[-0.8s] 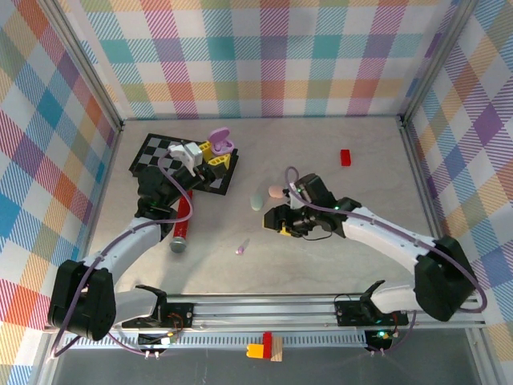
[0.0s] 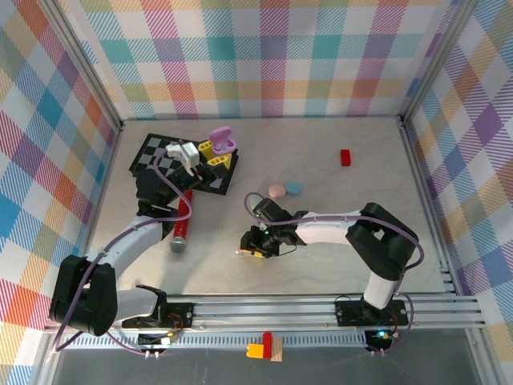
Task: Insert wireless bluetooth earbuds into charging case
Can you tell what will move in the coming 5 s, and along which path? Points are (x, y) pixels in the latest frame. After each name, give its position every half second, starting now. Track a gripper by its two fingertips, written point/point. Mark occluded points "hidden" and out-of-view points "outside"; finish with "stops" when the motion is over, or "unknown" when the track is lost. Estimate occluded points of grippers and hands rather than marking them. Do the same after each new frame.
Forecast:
purple earbud charging case: (222, 140) (223, 140) (223, 140) (223, 144) (239, 163) (257, 182) (266, 190) (272, 196) stops
robot's left gripper: (222, 143)/(229, 152) (223, 142)/(230, 152) (223, 142)/(230, 152) (223, 146)/(230, 155) (238, 166)/(244, 176) (258, 185)/(262, 194) (270, 196)/(273, 206) (276, 201)/(279, 211) stops
robot's right gripper: (244, 244)/(253, 248) (238, 243)/(245, 246) (238, 244)/(243, 246) (244, 240)/(248, 242) (274, 219)/(278, 220) (294, 202)/(299, 202) (292, 192)/(297, 192) (288, 194)/(294, 194) (287, 196)/(292, 195) (283, 197)/(292, 196) (284, 192)/(299, 191)

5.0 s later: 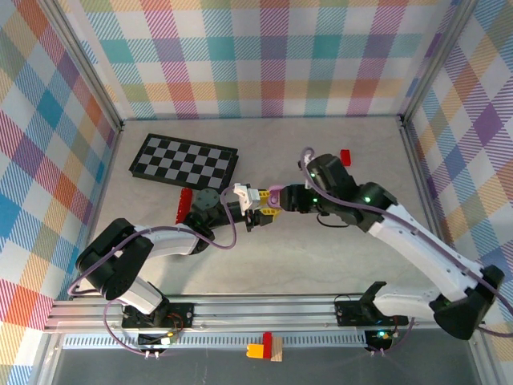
purple earbud charging case: (276, 197) (276, 198) (277, 196) (278, 190) (277, 185) (281, 188) (294, 203) (292, 218) (292, 224) stops
robot's left gripper: (279, 198)/(281, 209) (279, 198)/(282, 208) (278, 196)/(281, 206) (279, 188)/(282, 198) (279, 182)/(283, 193) (278, 178)/(284, 197) (265, 197)/(273, 228) (256, 211)/(264, 241) (250, 211)/(260, 239) (193, 186)/(219, 201) (162, 194)/(190, 197)
robot's right gripper: (285, 192)/(300, 191) (284, 172)/(292, 171) (283, 181)/(290, 181) (287, 180)/(302, 186) (278, 179)/(281, 183) (284, 178)/(287, 181) (297, 199)/(302, 202) (293, 218)/(297, 221) (293, 213)/(308, 223) (328, 183)/(358, 186) (344, 188)/(372, 189)

